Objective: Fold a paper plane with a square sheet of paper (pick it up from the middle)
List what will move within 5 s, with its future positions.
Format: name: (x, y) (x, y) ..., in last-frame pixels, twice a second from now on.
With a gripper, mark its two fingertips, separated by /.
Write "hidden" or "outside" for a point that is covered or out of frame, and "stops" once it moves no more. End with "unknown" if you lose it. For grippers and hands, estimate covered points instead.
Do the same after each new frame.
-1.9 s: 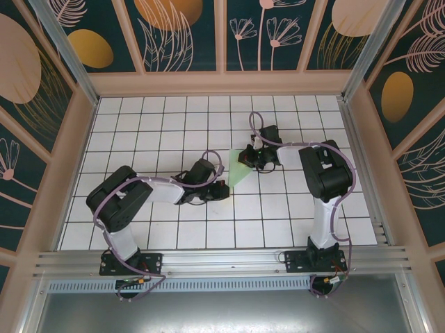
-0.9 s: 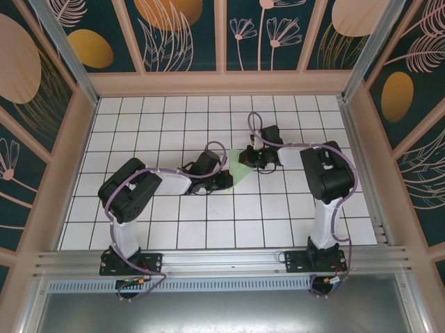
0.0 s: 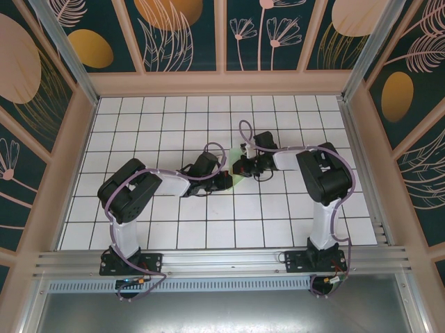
light green folded paper: (239, 164) (251, 146) (241, 159) (237, 164) (236, 165) (237, 165) (237, 165) (236, 163) (232, 159) (226, 145) (221, 138)
robot's left gripper: (231, 183)/(232, 183) (231, 183)/(232, 183) (231, 181)/(232, 181) (228, 181)/(229, 181) (228, 182)/(228, 182) (228, 181)/(229, 181) (209, 150)/(227, 148) (189, 153)/(210, 150) (189, 160)/(206, 154) (203, 158)/(214, 150) (211, 155)/(216, 148)
robot's right gripper: (232, 172)/(233, 172) (247, 148)/(247, 148) (234, 167)/(234, 167) (229, 172)/(229, 172) (238, 160)/(238, 160) (251, 144)/(252, 144) (241, 156)/(250, 162) (231, 161)/(236, 166) (228, 161)/(229, 161) (223, 140)/(224, 140) (218, 139)/(218, 139)

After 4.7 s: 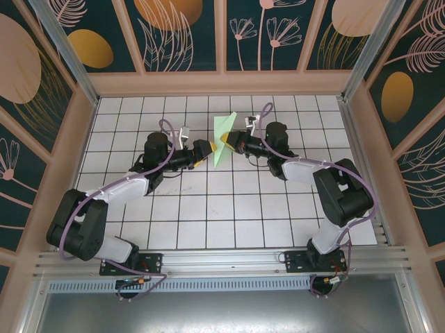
light green folded paper: (223, 137) (220, 138) hidden hidden (190, 153) (190, 153) (192, 154) (197, 159) (211, 169) stops
robot's left gripper: (207, 156)/(215, 148) (213, 153)/(215, 149) (210, 152)/(211, 152) (174, 153)/(174, 153) (179, 161)/(188, 162) (158, 150)/(181, 144) (143, 163)/(164, 152) (148, 162)/(168, 152) (162, 163)/(180, 153) (175, 167)/(189, 157) (188, 176)/(199, 167)
robot's right gripper: (222, 138)/(222, 138) (217, 140)/(217, 140) (220, 138)/(224, 144) (244, 142)/(255, 149) (248, 147)/(259, 154) (207, 159)/(212, 160) (180, 157)/(182, 158) (194, 171)/(197, 170) (206, 166)/(213, 164) (207, 171)/(213, 172) (216, 173)/(221, 175)

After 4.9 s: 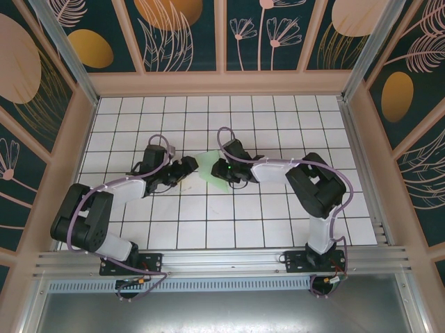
robot's left gripper: (186, 175)/(198, 166) (196, 178)/(202, 172) (198, 176)/(204, 171) (202, 176)/(206, 172) (207, 175)/(210, 172) (208, 175)/(209, 174) (209, 174)/(209, 174) (209, 173)/(209, 172) (201, 167)/(207, 161) (195, 167)/(200, 161) (206, 169)/(210, 165)
robot's right gripper: (214, 172)/(220, 174) (219, 173)/(223, 176) (220, 173)/(224, 175) (220, 174)/(224, 176) (219, 173)/(224, 176) (219, 168)/(228, 170) (214, 183)/(224, 178) (217, 180)/(223, 176) (221, 179)/(222, 178) (223, 177)/(224, 177) (219, 181)/(220, 180)

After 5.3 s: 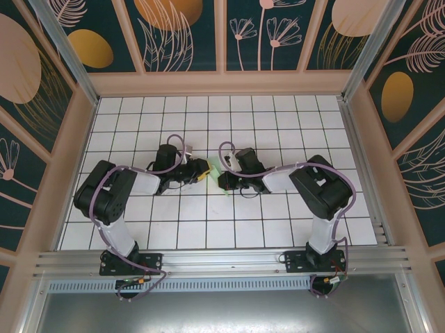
robot's left gripper: (209, 172)/(212, 168) (213, 171)/(215, 167) (213, 171)/(216, 168) (213, 172)/(216, 169) (214, 172)/(216, 168) (214, 171)/(216, 168) (213, 169)/(216, 165) (213, 176)/(216, 173) (217, 175)/(220, 172) stops

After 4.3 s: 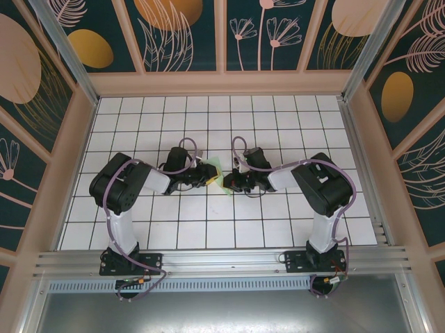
robot's right gripper: (222, 185)/(222, 186) (221, 185)/(224, 187) (224, 186)/(225, 186) (224, 189)/(226, 189) (225, 191)/(227, 192) (225, 191)/(228, 192) (220, 183)/(221, 184) (221, 190)/(222, 190) (221, 186)/(225, 187) (227, 188)/(230, 189) (226, 193)/(228, 193)

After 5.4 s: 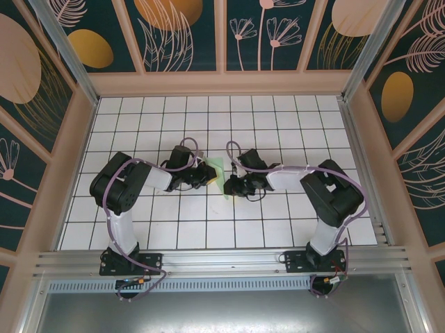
robot's left gripper: (216, 177)/(218, 176) (217, 177)/(217, 176) (217, 177)/(217, 177) (217, 177)/(217, 177) (217, 177)/(217, 177) (215, 170)/(218, 169) (214, 166)/(218, 166) (215, 169)/(218, 169) (215, 168)/(217, 168) (216, 168)/(217, 168) (216, 162)/(218, 162)
robot's right gripper: (225, 192)/(228, 192) (220, 186)/(220, 186) (221, 192)/(221, 192) (229, 202)/(229, 202) (221, 183)/(222, 183) (222, 186)/(222, 186) (223, 187)/(223, 187) (227, 190)/(227, 190) (228, 189)/(229, 189) (220, 180)/(221, 181) (224, 183)/(224, 183)

